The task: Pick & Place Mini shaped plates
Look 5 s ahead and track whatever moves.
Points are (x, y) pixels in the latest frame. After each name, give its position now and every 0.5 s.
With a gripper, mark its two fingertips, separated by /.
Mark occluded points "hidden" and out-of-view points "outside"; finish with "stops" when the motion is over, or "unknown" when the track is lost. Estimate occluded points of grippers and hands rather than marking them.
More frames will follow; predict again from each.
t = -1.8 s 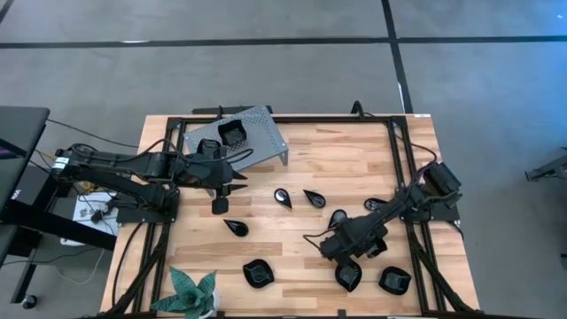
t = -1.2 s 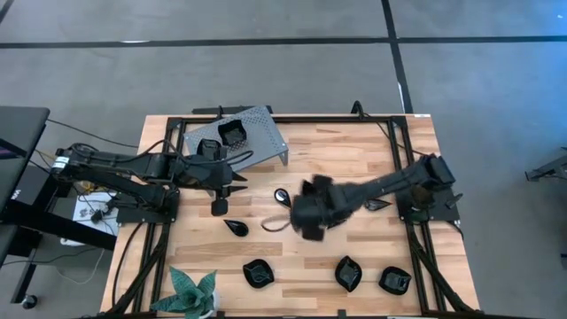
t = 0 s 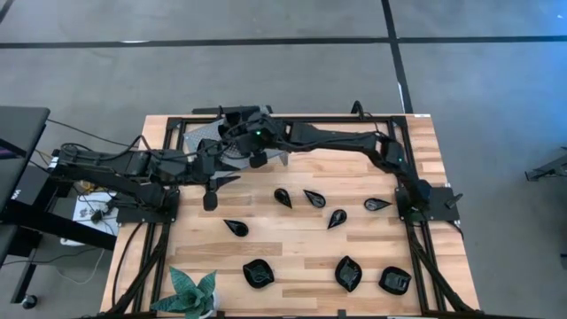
black rounded square plate: (395, 281) (395, 281) (395, 281) (395, 281) (395, 281) (395, 281) (395, 281) (395, 281) (391, 279) (350, 261) (296, 236)
robot's left gripper: (240, 169)/(240, 176) (240, 170)/(240, 176) (240, 170)/(240, 176) (240, 169)/(240, 176) (240, 170)/(240, 176) (240, 170)/(240, 176) (240, 170)/(240, 176) (240, 170)/(241, 176) (240, 170)/(241, 176) (241, 179)/(241, 186) (265, 224)/(261, 230)
robot's right gripper: (238, 135)/(238, 135) (239, 131)/(239, 130) (240, 140)/(238, 132) (257, 137)/(256, 128) (316, 197)/(318, 189) (369, 276)/(375, 272) (377, 297)/(383, 292) (386, 290)/(390, 285) (384, 288)/(385, 287) (350, 266)/(350, 265) (298, 249)/(298, 248)

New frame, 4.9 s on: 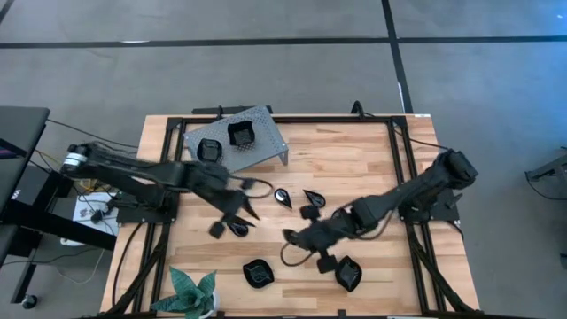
black rounded square plate: (298, 237) (288, 232) (280, 226) (278, 229) (272, 211) (258, 178) (227, 148) (209, 145) stops
robot's left gripper: (258, 221)/(255, 226) (278, 230)/(275, 236) (276, 233)/(276, 233) (273, 240)/(273, 241) (269, 229)/(269, 229) (262, 191)/(262, 191) (221, 161)/(221, 161) (206, 155)/(206, 155) (210, 158)/(209, 160) (210, 152)/(210, 157) (212, 151)/(212, 160)
robot's right gripper: (300, 249)/(300, 249) (293, 243)/(293, 243) (288, 237)/(287, 235) (284, 236)/(280, 229) (288, 227)/(283, 215) (319, 202)/(317, 190) (323, 188)/(323, 177) stops

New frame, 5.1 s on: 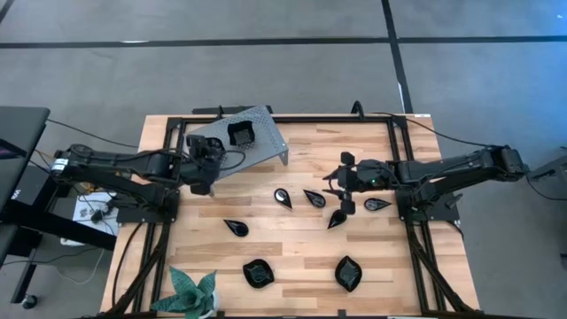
black leaf-shaped plate: (259, 273) (259, 273) (259, 273) (259, 273) (259, 273) (259, 273) (259, 273) (259, 273) (256, 268) (254, 263) (249, 247)
robot's left gripper: (213, 152)/(213, 161) (219, 157)/(221, 166) (220, 159)/(222, 164) (219, 156)/(219, 158) (241, 178)/(241, 178) (254, 227)/(254, 231) (262, 252)/(260, 256) (260, 258)/(259, 262) (260, 257)/(258, 262) (255, 258)/(255, 259) (249, 233)/(249, 233)

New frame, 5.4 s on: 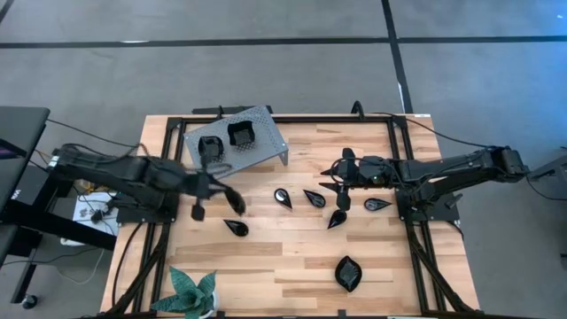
black leaf-shaped plate: (235, 200) (216, 157) (210, 148) stops
robot's left gripper: (232, 188)/(232, 188) (206, 139)/(206, 139) (205, 133)/(205, 134) (205, 130)/(206, 133) (222, 133)/(224, 141) (247, 186)/(246, 192) (252, 205)/(251, 211) (254, 204)/(253, 210) stops
robot's right gripper: (319, 183)/(320, 174) (319, 183)/(320, 174) (319, 183)/(320, 174) (319, 183)/(320, 174) (319, 183)/(320, 174) (313, 188)/(314, 179) (317, 245)/(318, 236) (349, 274)/(354, 271) (355, 273)/(360, 270) (356, 267)/(362, 264) (353, 269)/(357, 266)

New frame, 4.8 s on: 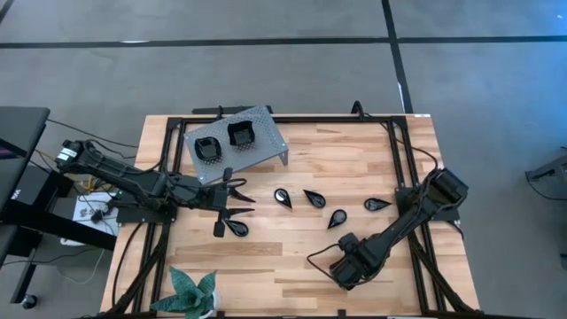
black leaf-shaped plate: (346, 273) (338, 267) (329, 259) (310, 245) (292, 230) (278, 219) (277, 218) (275, 219) (274, 219) (263, 199) (243, 182)
robot's left gripper: (256, 202)/(255, 209) (256, 202)/(255, 209) (255, 214)/(252, 221) (269, 231)/(265, 237) (278, 225)/(274, 230) (277, 227)/(275, 230) (275, 230)/(275, 231) (275, 232)/(275, 232) (272, 231)/(272, 231) (264, 215)/(264, 215) (218, 167)/(218, 168)
robot's right gripper: (354, 268)/(359, 265) (352, 265)/(353, 264) (336, 252)/(336, 252) (302, 215)/(302, 214) (293, 211)/(293, 211) (287, 211)/(287, 211) (283, 209)/(283, 209) (279, 210)/(280, 206) (289, 199)/(291, 193) (321, 210)/(323, 203) (324, 238)/(324, 231)

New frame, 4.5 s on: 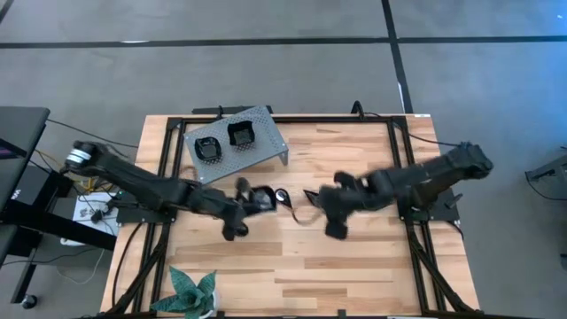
black leaf-shaped plate: (262, 198) (242, 181) (222, 165) (206, 151) (206, 150) (206, 147) (202, 144) stops
robot's left gripper: (262, 211)/(262, 212) (215, 166)/(215, 166) (206, 163)/(206, 163) (206, 163)/(206, 163) (206, 161)/(206, 161) (208, 158)/(208, 159) (205, 147)/(206, 152) (201, 143)/(203, 148) (208, 148)/(209, 152) stops
robot's right gripper: (323, 213)/(324, 206) (324, 237)/(324, 230) (320, 235)/(321, 228) (320, 235)/(320, 228) (319, 232)/(319, 225) (319, 232)/(319, 226) (319, 232)/(319, 226) (318, 232)/(319, 225) (298, 210)/(300, 203) (284, 223)/(283, 216) (288, 215)/(287, 208)

